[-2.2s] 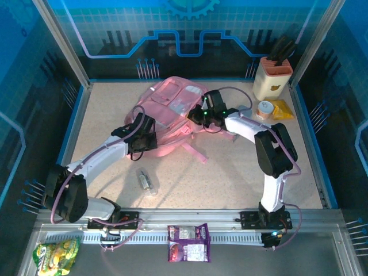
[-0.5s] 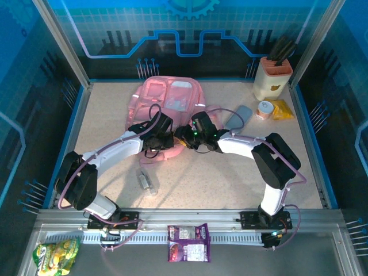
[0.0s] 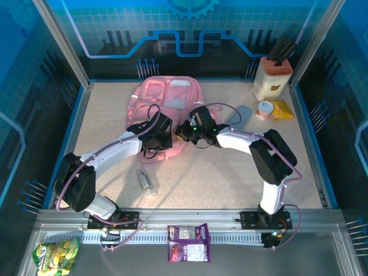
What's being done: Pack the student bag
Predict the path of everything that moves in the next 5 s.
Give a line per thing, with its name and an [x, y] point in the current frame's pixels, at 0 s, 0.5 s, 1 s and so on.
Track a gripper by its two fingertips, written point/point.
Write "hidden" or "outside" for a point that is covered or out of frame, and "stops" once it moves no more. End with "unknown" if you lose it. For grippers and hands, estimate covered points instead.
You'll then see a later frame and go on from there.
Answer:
robot's left gripper: [166, 144]/[166, 144] [153, 141]/[153, 141] [172, 143]/[172, 143] [173, 141]/[174, 141] [167, 141]/[167, 141] [146, 132]/[146, 132] [140, 132]/[147, 130] [159, 141]/[169, 140] [169, 139]/[183, 139] [170, 135]/[186, 136] [174, 129]/[190, 133]
robot's right gripper: [176, 134]/[176, 134] [192, 110]/[193, 110] [180, 122]/[185, 127] [173, 131]/[175, 131] [185, 124]/[186, 124] [189, 123]/[189, 123] [189, 123]/[198, 127] [223, 122]/[242, 127] [225, 121]/[243, 126] [227, 122]/[244, 128] [230, 124]/[244, 129]

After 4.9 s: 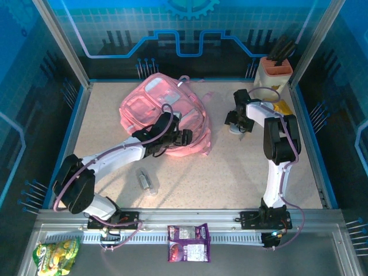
pink backpack: [165, 115] [165, 115] [165, 115] [166, 115] [172, 118] stops
blue-grey pencil case: [239, 118] [239, 118] [236, 118] [223, 125] [192, 128] hidden hidden hidden hidden hidden hidden
robot's left gripper: [172, 133]/[188, 135] [179, 122]/[194, 130] [184, 124]/[187, 126] [180, 108]/[180, 108] [180, 103]/[180, 103] [176, 100]/[176, 101] [178, 102]/[178, 102] [174, 108]/[185, 108] [142, 139]/[149, 132] [146, 132]/[149, 126] [150, 131]/[152, 129]
robot's right gripper: [230, 124]/[244, 129] [230, 123]/[244, 128] [227, 125]/[240, 129] [216, 135]/[231, 135] [183, 136]/[196, 132] [189, 141]/[204, 136] [182, 135]/[189, 134] [201, 133]/[210, 133] [198, 151]/[207, 150] [194, 151]/[203, 150] [193, 151]/[202, 151]

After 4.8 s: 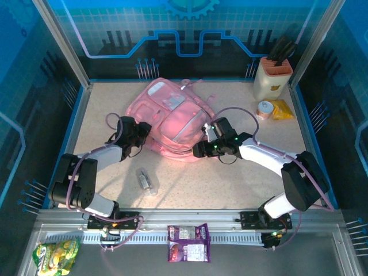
pink backpack: [173, 120] [174, 119] [178, 118] [180, 118] stops
robot's left gripper: [147, 133]/[150, 127] [154, 130]/[155, 129] [164, 133]/[164, 132] [167, 134]/[167, 134] [166, 134]/[166, 134] [166, 133]/[166, 133] [166, 133]/[166, 132] [162, 133]/[162, 132] [160, 132]/[161, 132] [164, 133]/[164, 132] [165, 130]/[165, 130]
robot's right gripper: [194, 152]/[203, 152] [193, 144]/[202, 143] [201, 123]/[214, 123] [180, 151]/[186, 149] [172, 150]/[180, 147] [172, 144]/[178, 142] [174, 142]/[175, 142] [185, 145]/[186, 145] [183, 147]/[184, 146] [169, 147]/[177, 145] [170, 142]/[179, 139]

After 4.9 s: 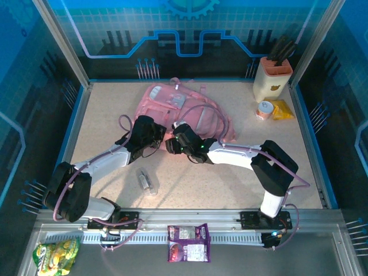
robot's left gripper: [165, 131]/[165, 130] [166, 130]/[167, 129] [166, 130]/[166, 129] [166, 130]/[166, 130] [166, 130]/[166, 130] [166, 129]/[166, 129] [165, 129]/[165, 129] [166, 130]/[166, 129] [165, 131]/[165, 130] [157, 130]/[158, 130] [156, 128]/[157, 128]
robot's right gripper: [169, 142]/[179, 140] [173, 140]/[180, 138] [178, 137]/[178, 137] [182, 139]/[182, 139] [178, 140]/[182, 139] [173, 138]/[179, 135] [175, 135]/[175, 134] [178, 136]/[179, 136] [185, 139]/[186, 139] [204, 140]/[204, 140] [199, 142]/[200, 142]

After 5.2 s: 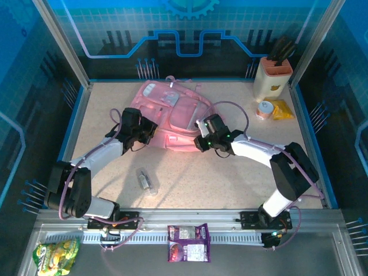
pink backpack: [177, 117] [175, 116] [176, 113] [175, 113] [175, 113] [171, 114] [177, 117] [181, 118] stops
robot's left gripper: [156, 128]/[156, 127] [154, 126]/[154, 126] [151, 120]/[156, 113] [173, 142]/[177, 134] [179, 138]/[179, 138] [165, 134]/[165, 134] [152, 129]/[153, 127] [154, 139]/[159, 129] [166, 149]/[169, 141] [168, 140]/[168, 140] [157, 134]/[157, 134]
robot's right gripper: [197, 142]/[200, 141] [201, 139]/[202, 138] [195, 145]/[195, 144] [194, 146]/[195, 146] [196, 145]/[196, 145] [203, 138]/[203, 138] [185, 149]/[185, 149] [181, 151]/[181, 151] [181, 152]/[181, 151] [181, 151]/[182, 151] [203, 144]/[204, 144]

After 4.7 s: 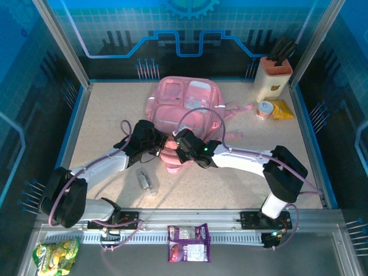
robot's left gripper: [166, 138]/[166, 138] [154, 132]/[154, 132] [145, 129]/[149, 121] [164, 146]/[166, 140] [164, 141]/[164, 141] [158, 138]/[158, 138] [154, 138]/[156, 133] [155, 138]/[163, 131] [151, 140]/[164, 134] [158, 141]/[172, 137] [169, 146]/[180, 138]
robot's right gripper: [183, 148]/[183, 148] [204, 143]/[204, 142] [189, 148]/[190, 148] [189, 148]/[189, 147] [193, 144]/[194, 144] [202, 135]/[202, 135] [196, 126]/[201, 124] [178, 126]/[188, 123] [179, 130]/[186, 128] [183, 123]/[183, 123] [180, 122]/[180, 122]

